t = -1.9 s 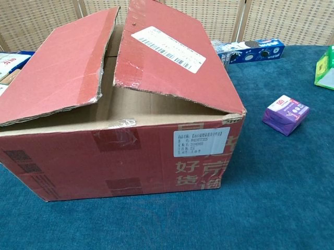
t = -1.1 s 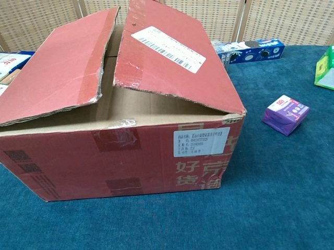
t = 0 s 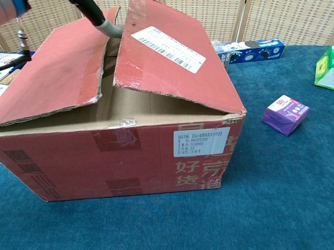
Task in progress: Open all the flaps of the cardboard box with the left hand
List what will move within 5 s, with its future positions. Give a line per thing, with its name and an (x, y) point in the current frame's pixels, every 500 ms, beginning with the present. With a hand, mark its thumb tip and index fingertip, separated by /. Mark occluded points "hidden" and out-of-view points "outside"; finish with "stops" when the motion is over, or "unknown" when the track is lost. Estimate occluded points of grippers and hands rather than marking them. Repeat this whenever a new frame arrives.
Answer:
five-fingered robot hand: (141, 0)/(127, 34) (170, 0)/(154, 26) outside (292, 0)/(272, 9) (249, 0)/(224, 32) (200, 13)/(165, 67) (161, 9)/(123, 58) (102, 0)/(70, 26) outside outside outside

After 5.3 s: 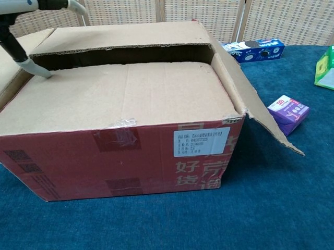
five-fingered robot hand: (85, 13)/(50, 76) (100, 2)/(69, 65) (110, 0)/(83, 45) (112, 0)/(82, 8) outside outside outside (136, 8)/(112, 31) (134, 27)/(123, 39) (142, 43)/(125, 54) (146, 53)/(125, 60)

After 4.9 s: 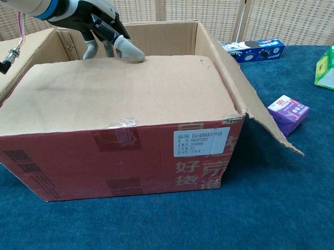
five-fingered robot hand: (143, 58)/(124, 61) (159, 37)/(132, 58) (167, 27)/(141, 58) (159, 0)/(139, 34) outside outside outside outside (151, 42)/(168, 70) outside outside

